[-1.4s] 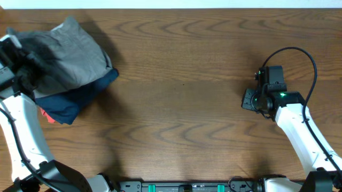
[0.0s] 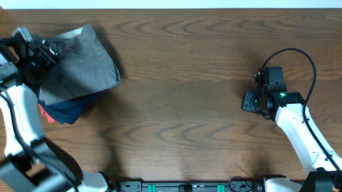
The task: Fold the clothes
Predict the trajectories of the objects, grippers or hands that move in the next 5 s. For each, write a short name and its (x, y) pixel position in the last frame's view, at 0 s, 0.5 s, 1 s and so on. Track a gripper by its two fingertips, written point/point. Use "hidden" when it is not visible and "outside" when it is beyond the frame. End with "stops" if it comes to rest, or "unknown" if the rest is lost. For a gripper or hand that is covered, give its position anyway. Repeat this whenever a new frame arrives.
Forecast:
grey folded shorts: (73, 65) (67, 67) stops
robot's left gripper: (50, 58)/(65, 45) (50, 76)/(62, 60) (39, 62)/(55, 47) (109, 84)/(133, 78) (111, 133)/(137, 130) (91, 121)/(120, 117) (86, 128)/(115, 124) (87, 132)/(116, 128) stops
robot's right gripper: (245, 103)/(253, 105) (245, 105)/(253, 107) (229, 90)/(252, 95) (236, 96)/(259, 103) (236, 121)/(260, 130) (246, 116)/(272, 121) (247, 125)/(273, 132) (249, 133)/(275, 141) (251, 106)/(281, 105) (245, 108)/(275, 105) (245, 108)/(275, 105)

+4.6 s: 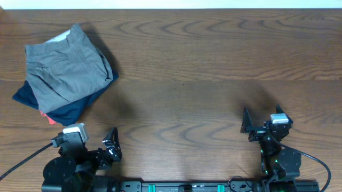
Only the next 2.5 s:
robot's left gripper: (87, 132)/(116, 129) (87, 132)/(116, 129) (86, 134)/(115, 130) (80, 132)/(107, 122) (83, 112)/(108, 104) (84, 112)/(108, 105)

